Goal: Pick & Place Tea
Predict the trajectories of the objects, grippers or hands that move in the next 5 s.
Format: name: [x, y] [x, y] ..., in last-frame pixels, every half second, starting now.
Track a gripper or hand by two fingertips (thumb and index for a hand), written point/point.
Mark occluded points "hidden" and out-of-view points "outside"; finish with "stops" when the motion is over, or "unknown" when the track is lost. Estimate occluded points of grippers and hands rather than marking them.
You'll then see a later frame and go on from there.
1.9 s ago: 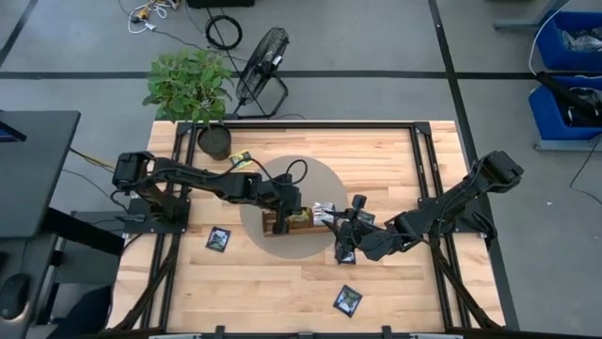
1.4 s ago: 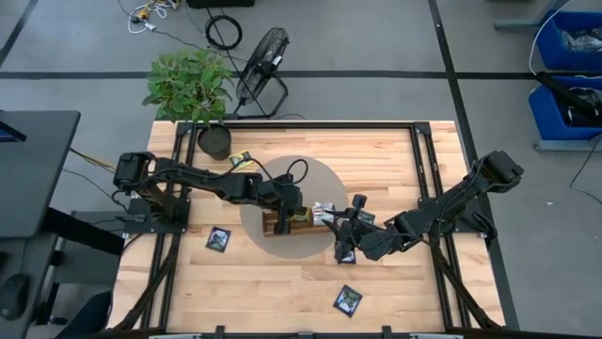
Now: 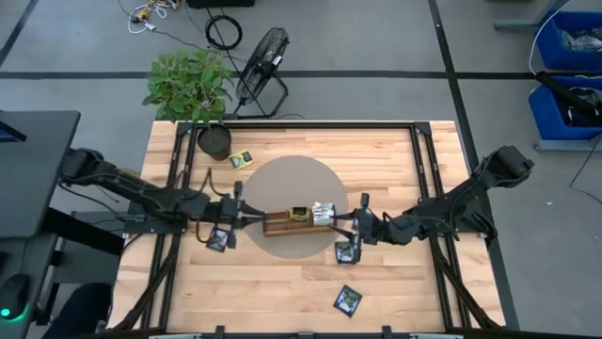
potted plant: [193, 100] [193, 100] [193, 100] [193, 100] [193, 100] [193, 100] [193, 100] [187, 99] [182, 98] [179, 98] [185, 100]
robot's left gripper: [267, 216]/[267, 219] [250, 214]/[250, 217] [245, 215]/[245, 218] [242, 188]/[242, 191] [239, 174]/[240, 176] [245, 176]/[246, 178] [250, 167]/[251, 169] [249, 156]/[251, 157] [256, 157]/[260, 162] [252, 151]/[258, 157] [252, 157]/[257, 164]
robot's right gripper: [328, 227]/[330, 217] [329, 223]/[331, 214] [354, 201]/[356, 193] [363, 192]/[365, 185] stops

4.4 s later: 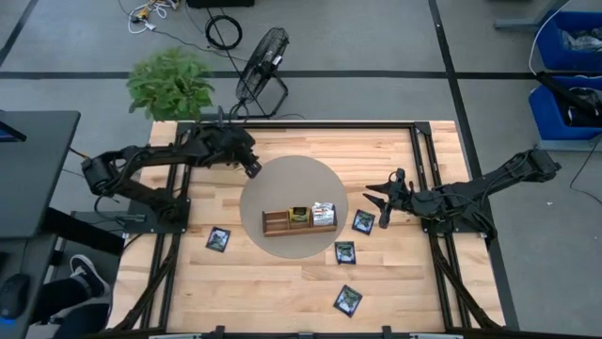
robot's left gripper: [253, 152]/[258, 158] [252, 157]/[257, 163] [253, 159]/[257, 166] [253, 157]/[260, 166] [253, 151]/[260, 161] [244, 153]/[251, 162] [251, 156]/[257, 165] [251, 159]/[257, 169] [251, 164]/[254, 168] [253, 165]/[253, 165] [256, 168]/[256, 168]

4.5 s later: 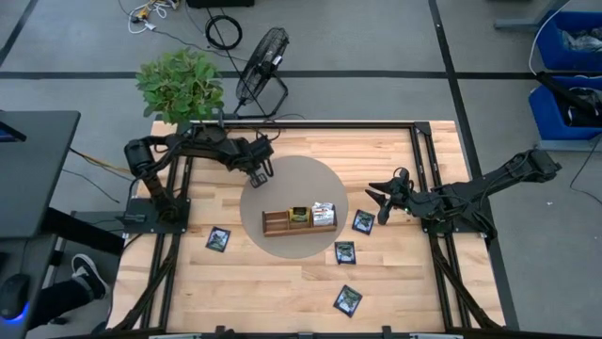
robot's left gripper: [253, 165]/[253, 165] [256, 168]/[256, 168] [259, 164]/[259, 164] [266, 168]/[267, 172] [267, 167]/[269, 180] [267, 161]/[270, 174] [270, 162]/[272, 174] [269, 164]/[271, 175] [268, 168]/[269, 172] [269, 171]/[269, 171] [267, 164]/[268, 166]

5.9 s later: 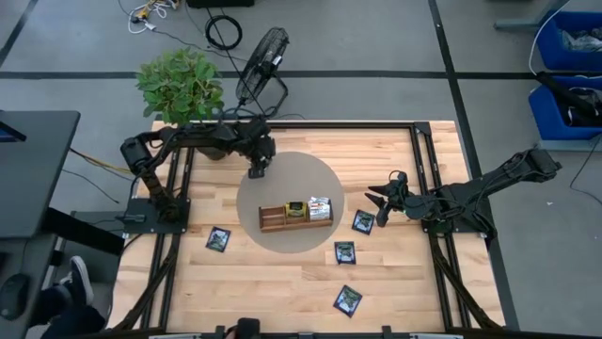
yellow tea packet: hidden hidden hidden hidden [277, 167] [283, 167] [293, 167] [299, 169] [303, 172] stops
robot's left gripper: [268, 154]/[267, 165] [264, 162]/[264, 172] [264, 168]/[264, 169] [264, 168]/[264, 168] [270, 166]/[270, 166] [278, 165]/[278, 165] [287, 167]/[287, 167] [296, 171]/[296, 171] stops
robot's right gripper: [365, 194]/[368, 187] [365, 193]/[368, 187] [365, 193]/[368, 187] [365, 193]/[368, 187] [362, 195]/[365, 188] [360, 190]/[363, 182] [350, 185]/[355, 172] [326, 181]/[329, 167] [309, 183]/[311, 170] [310, 180]/[312, 167] [310, 177]/[311, 170]

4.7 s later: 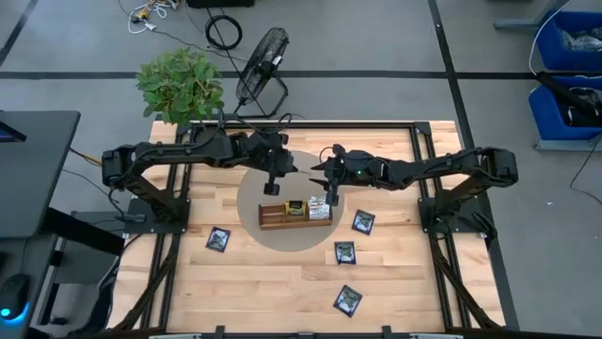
yellow tea packet: [304, 172] [305, 172] [306, 175] [310, 185] [308, 201] [307, 210] [303, 210] [299, 209] stops
robot's left gripper: [296, 171]/[296, 171] [298, 170]/[298, 170] [298, 175]/[298, 175] [294, 180]/[294, 180] [272, 199]/[272, 200] [255, 202]/[254, 203] stops
robot's right gripper: [309, 179]/[311, 168] [311, 175]/[311, 173] [313, 175]/[313, 175] [319, 186]/[319, 186] [315, 207]/[315, 207] [312, 211]/[312, 211] [301, 214]/[301, 214] [301, 210]/[301, 210] [300, 210]/[300, 210] [299, 210]/[299, 205] [295, 216]/[294, 206]

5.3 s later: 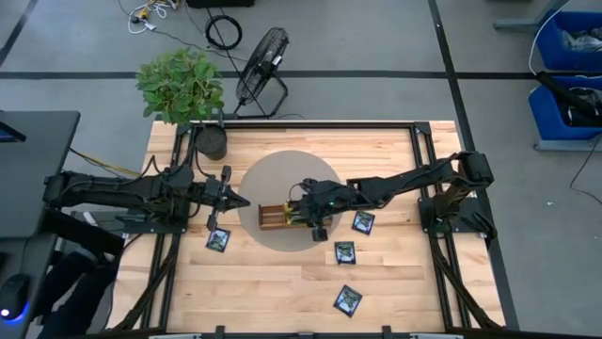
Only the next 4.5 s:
human hand: outside outside outside outside outside outside [0, 305]/[13, 289] [0, 301]/[9, 284] [0, 295]/[10, 278] [0, 293]/[14, 276]
robot's left gripper: [251, 203]/[250, 204] [251, 204]/[250, 205] [250, 204]/[250, 205] [239, 199]/[239, 200] stops
robot's right gripper: [293, 221]/[292, 212] [326, 212]/[326, 205] [353, 206]/[352, 198] [360, 202]/[359, 195] [365, 205]/[367, 200] [371, 212]/[376, 205] [369, 218]/[375, 211] [367, 222]/[373, 216] [371, 222]/[373, 221] [365, 219]/[365, 219]

